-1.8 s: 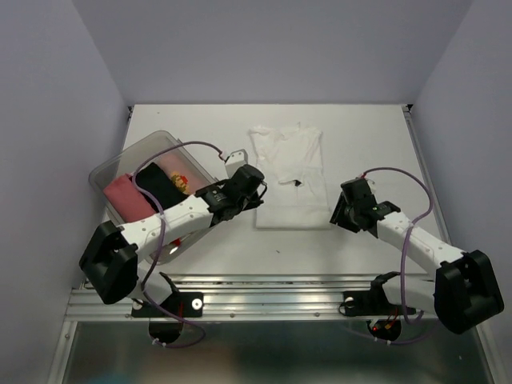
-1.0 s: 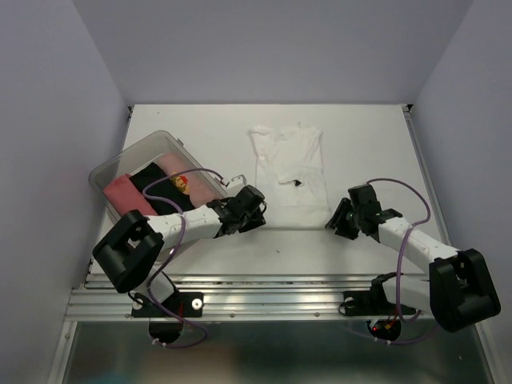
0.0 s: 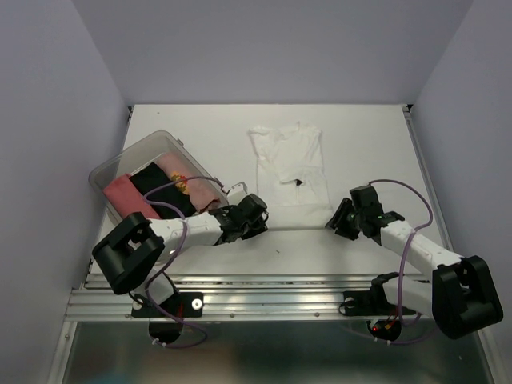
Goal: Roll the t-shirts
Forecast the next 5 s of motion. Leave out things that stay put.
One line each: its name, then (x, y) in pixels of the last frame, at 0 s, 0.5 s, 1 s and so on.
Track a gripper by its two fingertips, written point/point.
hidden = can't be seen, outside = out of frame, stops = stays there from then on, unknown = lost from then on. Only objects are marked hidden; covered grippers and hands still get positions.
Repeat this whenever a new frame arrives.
white t-shirt: (291, 178) (291, 178) (291, 178) (291, 178) (291, 178) (292, 178) (296, 183) (300, 191) (300, 191) (299, 188) (298, 186)
robot's left gripper: (255, 229)/(265, 225) (253, 229)/(262, 224) (258, 228)/(261, 227) (260, 226)/(260, 226) (260, 225)/(260, 225) (261, 225)/(261, 225) (269, 229)/(269, 229) (266, 239)/(266, 239) (265, 234)/(265, 234) (264, 220)/(264, 220) (263, 214)/(263, 214)
robot's right gripper: (326, 225)/(334, 231) (326, 225)/(334, 231) (326, 225)/(335, 231) (327, 226)/(335, 232) (328, 224)/(336, 228) (330, 224)/(330, 224) (334, 232)/(334, 232) (337, 245)/(337, 245) (339, 234)/(339, 234) (340, 224)/(340, 224) (338, 216)/(338, 216)

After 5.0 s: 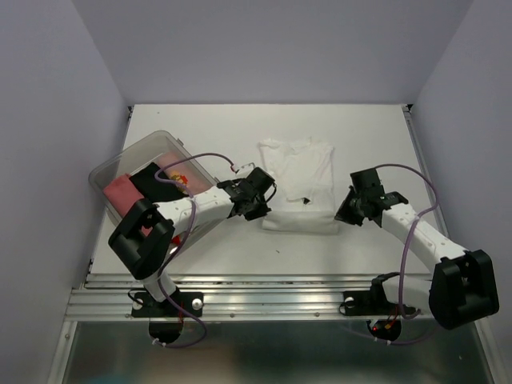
robot's left gripper: (263, 214)/(263, 214) (264, 208)/(268, 207) (266, 192)/(277, 190) (286, 205)/(286, 205) (279, 209)/(279, 209) (259, 215)/(271, 213) (258, 229)/(271, 226) (264, 224)/(269, 222) (266, 225)/(266, 225) (264, 233)/(264, 233) (264, 233)/(264, 233)
robot's right gripper: (338, 216)/(338, 216) (336, 208)/(338, 209) (335, 193)/(341, 197) (332, 208)/(332, 208) (337, 203)/(337, 203) (335, 219)/(345, 225) (333, 225)/(341, 231) (335, 228)/(336, 229) (335, 229)/(335, 229) (337, 239)/(337, 239) (339, 230)/(339, 230)

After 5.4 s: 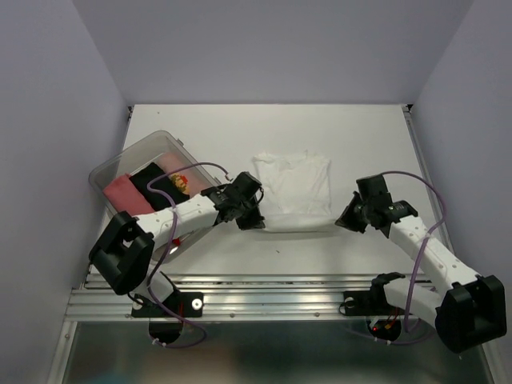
white t-shirt: (294, 193) (292, 184) (292, 184) (295, 202) (294, 206) (294, 201) (290, 191) (290, 191) (290, 192) (290, 193) (293, 206)
robot's left gripper: (262, 225)/(262, 225) (262, 214)/(262, 214) (263, 214)/(263, 214) (268, 243)/(268, 243) (266, 247)/(266, 247) (265, 236)/(265, 236) (262, 223)/(262, 223) (250, 232)/(263, 230) (270, 199)/(270, 199) (273, 195)/(273, 195) (285, 230)/(285, 230)
robot's right gripper: (338, 222)/(338, 222) (334, 207)/(334, 207) (334, 211)/(334, 211) (339, 237)/(339, 237) (340, 238)/(340, 238) (340, 228)/(340, 228) (334, 208)/(334, 208) (328, 216)/(341, 221) (329, 199)/(329, 199) (308, 199)/(308, 199) (322, 213)/(322, 213)

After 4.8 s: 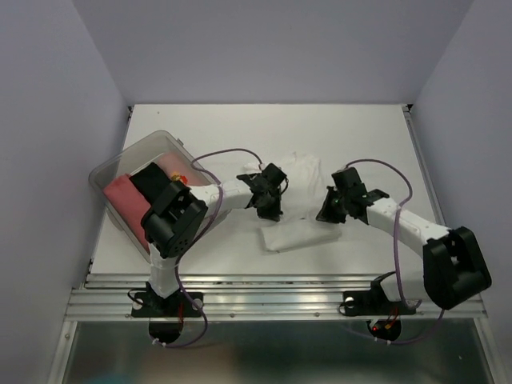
white t-shirt: (291, 202) (296, 214) (299, 219) (300, 218) (301, 215) (297, 205) (296, 198) stops
robot's left gripper: (279, 220)/(279, 220) (290, 235)/(290, 235) (279, 216)/(279, 216) (279, 210)/(279, 210) (280, 207)/(280, 207) (280, 198)/(280, 198) (266, 170)/(269, 170) (305, 199)/(319, 208) (311, 227)/(326, 243) (313, 221)/(326, 238) (315, 219)/(326, 235)
robot's right gripper: (316, 218)/(316, 218) (331, 218)/(342, 224) (333, 234)/(343, 241) (330, 226)/(342, 234) (314, 235)/(321, 239) (318, 228)/(326, 232) (330, 190)/(348, 200) (379, 191)/(392, 211) (374, 194)/(386, 214) stops

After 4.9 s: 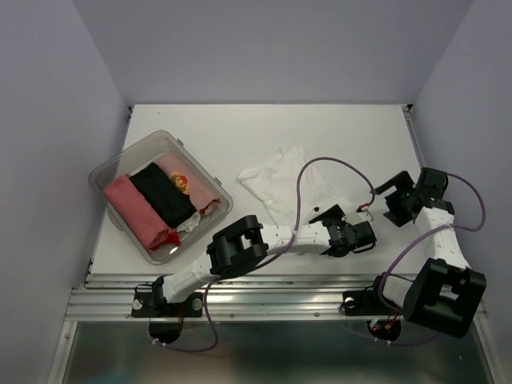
white t-shirt: (297, 198) (294, 195) (297, 196) (303, 200) (308, 203) (308, 204) (309, 208) (308, 207) (306, 205) stops
robot's left gripper: (315, 220)/(327, 236) (318, 225)/(320, 228) (323, 225)/(323, 225) (333, 234)/(333, 234) (332, 227)/(332, 227) (326, 224)/(326, 224) (322, 226)/(322, 226) (317, 222)/(317, 222) (313, 222)/(313, 222) (311, 220)/(313, 220) (303, 198)/(303, 198)
robot's right gripper: (371, 191)/(383, 212) (371, 192)/(383, 213) (371, 191)/(383, 212) (372, 190)/(384, 211) (369, 191)/(379, 205) (352, 202)/(364, 215) (349, 207)/(358, 218) (340, 210)/(350, 219) (332, 212)/(334, 214) (332, 208)/(333, 209) (338, 205)/(339, 206)

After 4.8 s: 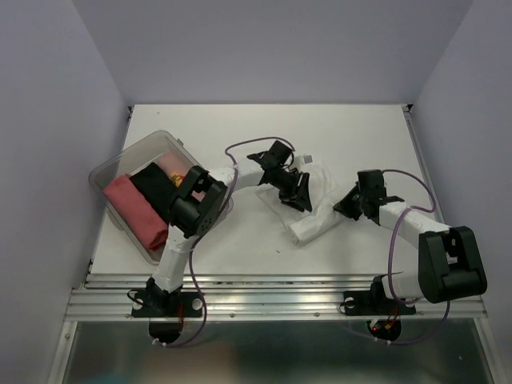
robot's left gripper: (304, 210)/(311, 210) (311, 216)/(311, 216) (301, 227)/(301, 227) (301, 228)/(301, 228) (301, 228)/(301, 228) (302, 219)/(302, 219) (309, 210)/(309, 210) (316, 196)/(329, 204) (320, 218)/(329, 232) stops
robot's right gripper: (336, 206)/(337, 207) (339, 204)/(340, 205) (341, 204)/(342, 205) (336, 194)/(337, 195) (342, 199)/(342, 200) (353, 201)/(354, 201) (352, 204)/(352, 204) (375, 177)/(388, 190) (381, 196)/(393, 217) (378, 195)/(390, 216) (377, 195)/(389, 215)

